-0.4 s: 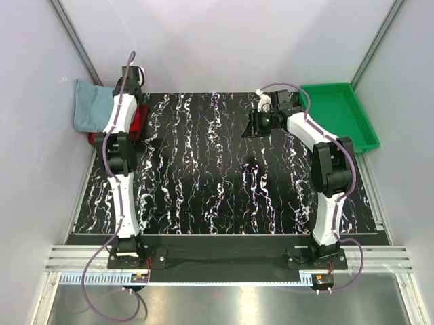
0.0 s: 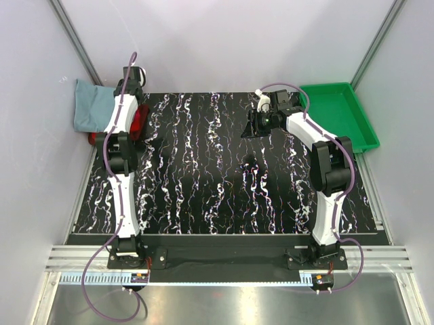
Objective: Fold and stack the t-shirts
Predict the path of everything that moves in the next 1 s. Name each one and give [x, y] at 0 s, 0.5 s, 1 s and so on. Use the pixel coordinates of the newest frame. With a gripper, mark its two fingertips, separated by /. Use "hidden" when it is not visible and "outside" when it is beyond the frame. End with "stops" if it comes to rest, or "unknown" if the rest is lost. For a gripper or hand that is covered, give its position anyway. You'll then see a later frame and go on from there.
robot's left gripper: [125, 103]/[125, 103] [137, 102]/[137, 102] [123, 96]/[140, 100]

